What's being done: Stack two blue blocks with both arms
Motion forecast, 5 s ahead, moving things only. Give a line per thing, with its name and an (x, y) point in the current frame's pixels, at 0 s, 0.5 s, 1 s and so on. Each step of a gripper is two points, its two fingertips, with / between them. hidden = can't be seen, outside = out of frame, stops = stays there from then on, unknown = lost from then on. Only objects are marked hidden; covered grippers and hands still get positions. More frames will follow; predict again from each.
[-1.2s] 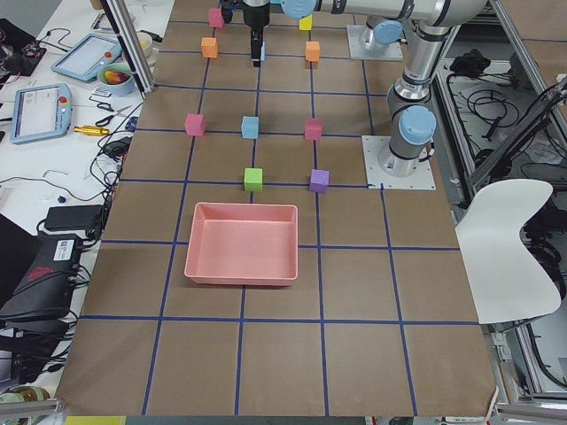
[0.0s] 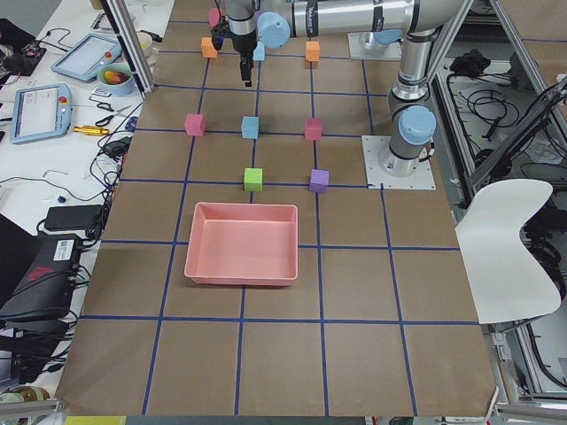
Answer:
light blue block: (250, 127) (250, 127) (250, 127) (250, 127) (250, 127) (250, 127) (250, 126) (249, 122) (248, 118) (247, 114) (245, 110)
light blue block: (257, 51) (257, 51) (257, 51) (257, 51) (257, 51) (256, 51) (256, 50) hidden hidden hidden (253, 85)
left gripper: (248, 86)/(247, 75) (246, 104)/(245, 93) (243, 122)/(243, 110) (244, 129)/(244, 117) (246, 134)/(246, 122) (247, 135)/(247, 124) (248, 134)/(247, 125) (246, 129)/(246, 120) (245, 125)/(245, 116) (243, 120)/(243, 112) (242, 117)/(242, 108)
right gripper: outside outside (251, 33)/(250, 24) (252, 40)/(251, 31) (253, 49)/(252, 39) (253, 52)/(252, 44) (252, 55)/(252, 48) (252, 58)/(252, 51) (251, 61)/(251, 54) (251, 67)/(251, 60) (251, 83)/(251, 75)

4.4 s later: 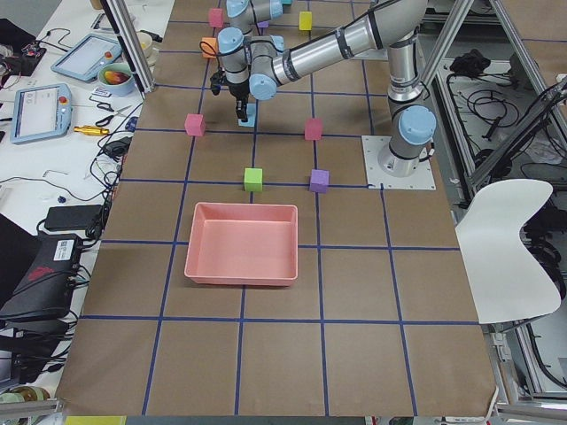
light blue block: (247, 115) (246, 111) (245, 106) (246, 97) (246, 88) (249, 82) (252, 76) stops
left gripper: (244, 121)/(244, 112) (242, 118)/(242, 109) (241, 112)/(241, 103) (242, 103)/(242, 95) (243, 94)/(243, 86) (246, 88)/(246, 80) (249, 83)/(249, 74) (249, 77)/(249, 68) (246, 72)/(246, 62) (242, 66)/(242, 55) (248, 66)/(248, 55)
right gripper: (251, 64)/(251, 57) (251, 79)/(251, 72) (251, 86)/(251, 78) (251, 76)/(251, 67) (251, 66)/(251, 56) (251, 55)/(251, 46) (251, 44)/(251, 35) (252, 38)/(252, 29) outside outside outside

